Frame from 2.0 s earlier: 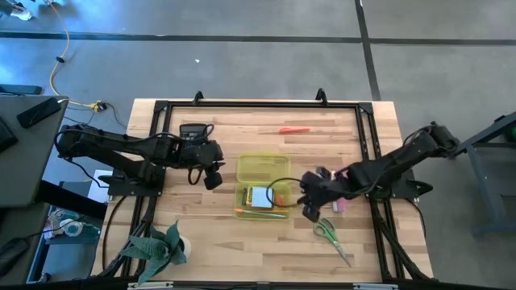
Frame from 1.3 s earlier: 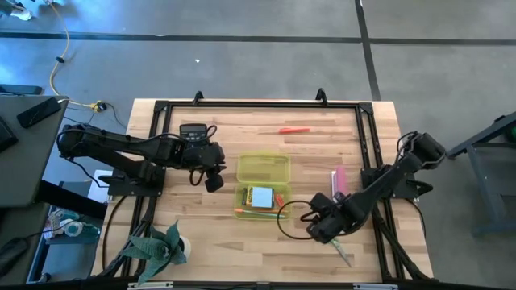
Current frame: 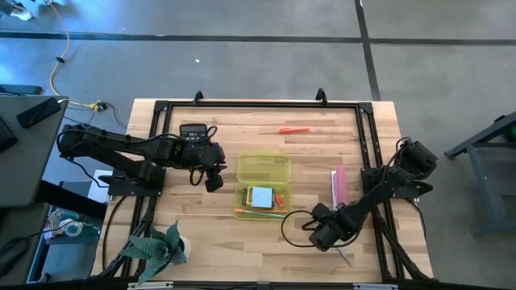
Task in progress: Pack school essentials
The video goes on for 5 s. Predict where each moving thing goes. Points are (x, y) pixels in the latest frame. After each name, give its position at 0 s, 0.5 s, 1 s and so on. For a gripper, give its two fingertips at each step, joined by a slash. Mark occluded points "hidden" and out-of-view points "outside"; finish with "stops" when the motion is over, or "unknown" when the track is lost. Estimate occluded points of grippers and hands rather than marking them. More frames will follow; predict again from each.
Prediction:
green-handled scissors: (331, 238) (331, 238) (319, 233) (306, 225) (294, 216) (282, 206) (269, 194) (264, 197) (263, 201) stops
robot's right gripper: (321, 230)/(326, 225) (322, 229)/(324, 228) (310, 229)/(311, 227) (294, 221)/(295, 218) (284, 211)/(284, 208) (273, 206)/(274, 202) (257, 190)/(258, 186) (251, 194)/(252, 191) (253, 199)/(253, 196) (256, 203)/(256, 200) (255, 202)/(256, 195)

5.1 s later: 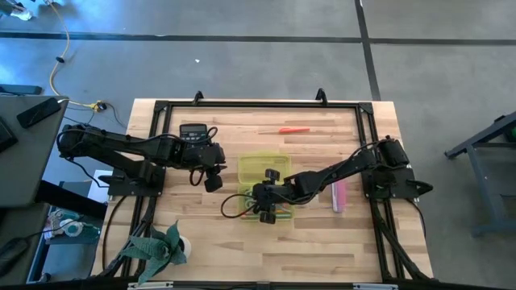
red-orange marker pen: (294, 130) (294, 130) (294, 130) (294, 130) (294, 130) (294, 130) (294, 130) (293, 135) (282, 164) (272, 188) (264, 205)
robot's right gripper: (255, 202)/(256, 194) (261, 184)/(263, 175) (282, 147)/(286, 139) (297, 122)/(301, 115) (295, 132)/(297, 125) (291, 136)/(293, 130) (293, 136)/(293, 135) (292, 138)/(292, 138) (280, 160)/(281, 160) (269, 204)/(269, 203) (264, 208)/(264, 207)

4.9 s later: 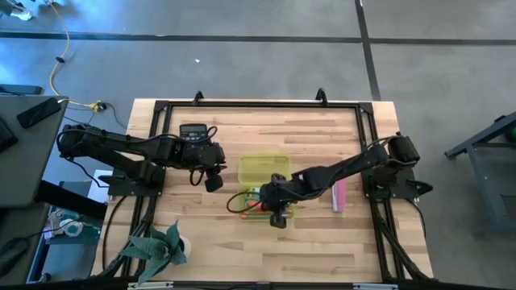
robot's left gripper: (225, 163)/(226, 167) (225, 163)/(226, 167) (225, 163)/(226, 167) (225, 164)/(226, 167) (225, 180)/(225, 184) (238, 205)/(238, 209) (239, 222)/(239, 226) (241, 228)/(241, 232) (244, 223)/(244, 226) stops
robot's right gripper: (264, 208)/(264, 207) (265, 209)/(265, 208) (268, 211)/(269, 209) (268, 214)/(268, 206) (274, 187)/(276, 179) (288, 151)/(292, 144) (293, 142)/(297, 136) (288, 145)/(291, 140) (284, 152)/(287, 148) (284, 153)/(287, 149) (273, 149)/(275, 144)

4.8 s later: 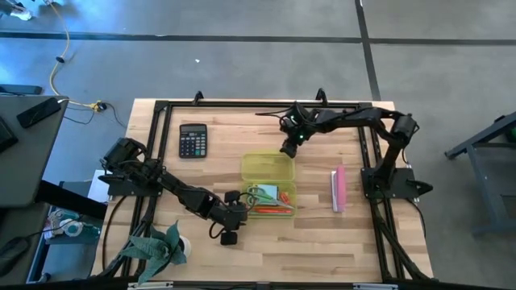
robot's right gripper: (280, 152)/(283, 148) (270, 149)/(271, 144) (270, 149)/(272, 143) (272, 149)/(275, 143) (269, 144)/(271, 138) (271, 150)/(273, 144) (271, 153)/(272, 149) (270, 149)/(270, 149) stops

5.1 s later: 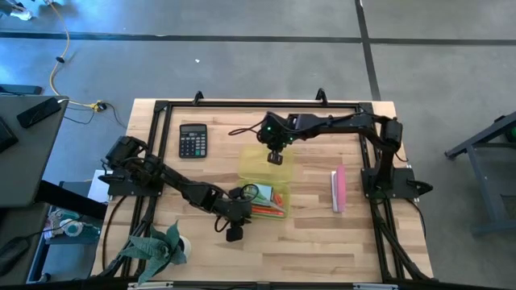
robot's left gripper: (251, 218)/(251, 222) (252, 215)/(252, 218) (254, 214)/(254, 218) (253, 217)/(253, 220) (253, 218)/(253, 221) (252, 220)/(252, 224) (252, 218)/(251, 227) (252, 220)/(251, 229) (242, 208)/(242, 216) (231, 189)/(231, 197) (230, 175)/(231, 182)

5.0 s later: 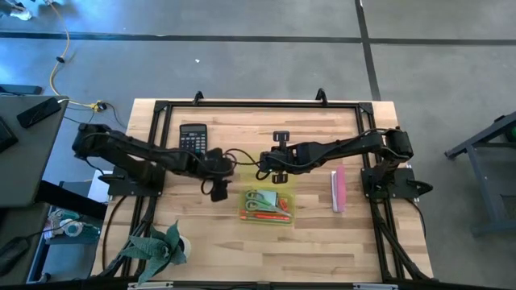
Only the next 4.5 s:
robot's left gripper: (231, 174)/(232, 182) (236, 166)/(237, 173) (239, 162)/(240, 168) (239, 164)/(240, 171) (231, 155)/(233, 159) (239, 154)/(239, 154) (247, 159)/(247, 159) (248, 164)/(248, 164) stops
robot's right gripper: (271, 154)/(271, 154) (271, 154)/(271, 154) (270, 154)/(270, 154) (269, 155)/(269, 155) (270, 155)/(270, 155) (267, 158)/(267, 158) (265, 158)/(265, 158) (265, 159)/(265, 158) (265, 163)/(265, 154) (270, 203)/(270, 193)

